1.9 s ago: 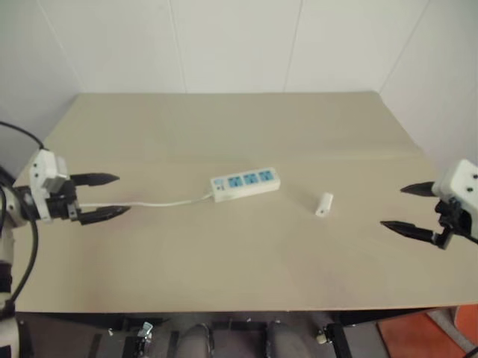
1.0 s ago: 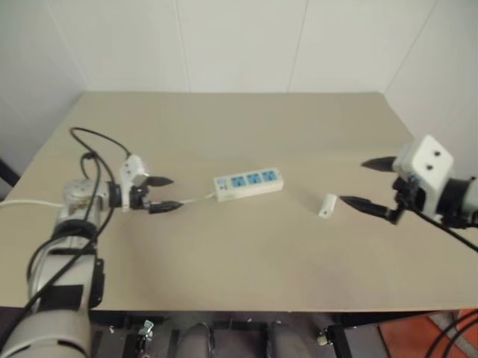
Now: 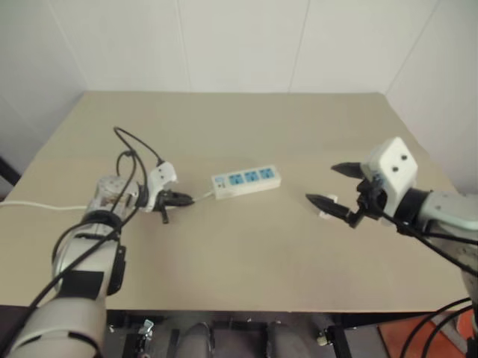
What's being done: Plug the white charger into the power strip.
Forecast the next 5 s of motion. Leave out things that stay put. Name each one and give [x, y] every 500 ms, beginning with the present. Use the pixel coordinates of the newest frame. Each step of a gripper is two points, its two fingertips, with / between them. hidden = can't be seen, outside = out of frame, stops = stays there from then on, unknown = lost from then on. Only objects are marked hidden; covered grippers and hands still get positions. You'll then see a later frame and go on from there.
white power strip with blue sockets: [246, 183] [228, 202] [220, 210] [220, 210] [221, 210] [221, 209] [222, 208] [225, 217] [227, 223] stops
left gripper: [193, 198]/[195, 201] [170, 220]/[171, 226] [156, 210]/[161, 230] [168, 195]/[176, 222] [182, 197]/[190, 223] [190, 199]/[198, 224] [197, 201]/[206, 225] [202, 206]/[208, 231] [204, 209]/[208, 236] stops
right gripper: [330, 167]/[305, 195] [317, 173]/[295, 201] [312, 176]/[291, 202] [318, 173]/[295, 199] [321, 171]/[296, 196] [322, 170]/[297, 196] [324, 169]/[299, 195] [335, 167]/[318, 197] [337, 175]/[341, 207] [321, 202]/[348, 211] [305, 203]/[339, 209]

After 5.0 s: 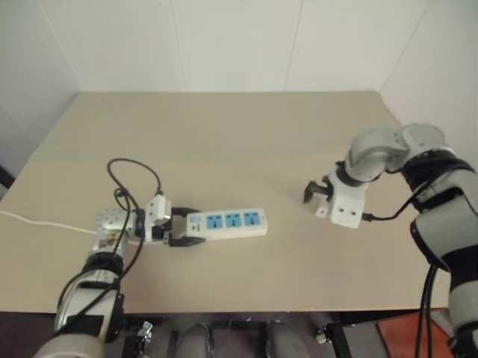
white charger: [327, 206] [327, 206] [327, 206] [325, 207] [297, 184] [252, 162] [215, 195] [209, 207] [213, 207] [216, 208] [217, 209]
right gripper: [304, 203]/[338, 209] [304, 205]/[337, 211] [307, 207]/[334, 212] [314, 209]/[329, 213] [287, 181]/[298, 190] [243, 152]/[241, 168] [207, 184]/[204, 199] [202, 196]/[198, 210] [205, 197]/[202, 211] [209, 198]/[205, 211] [209, 198]/[206, 212]

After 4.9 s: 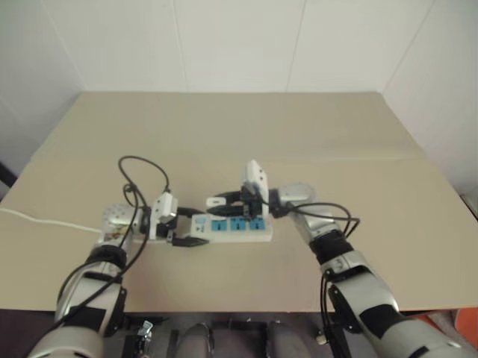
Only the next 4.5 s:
left gripper: [206, 213]/[210, 242] [206, 213]/[210, 241] [205, 213]/[209, 241] [205, 214]/[208, 241] [204, 214]/[208, 242] [179, 212]/[181, 242] [148, 209]/[149, 243] [116, 207]/[116, 244] [124, 208]/[124, 244] [131, 207]/[132, 243]
right gripper: [209, 198]/[205, 211] [210, 200]/[207, 213] [210, 201]/[206, 215] [211, 202]/[206, 221] [212, 202]/[205, 227] [247, 202]/[245, 232] [294, 200]/[293, 233] [341, 198]/[341, 234] [345, 199]/[344, 234] [350, 201]/[347, 235]

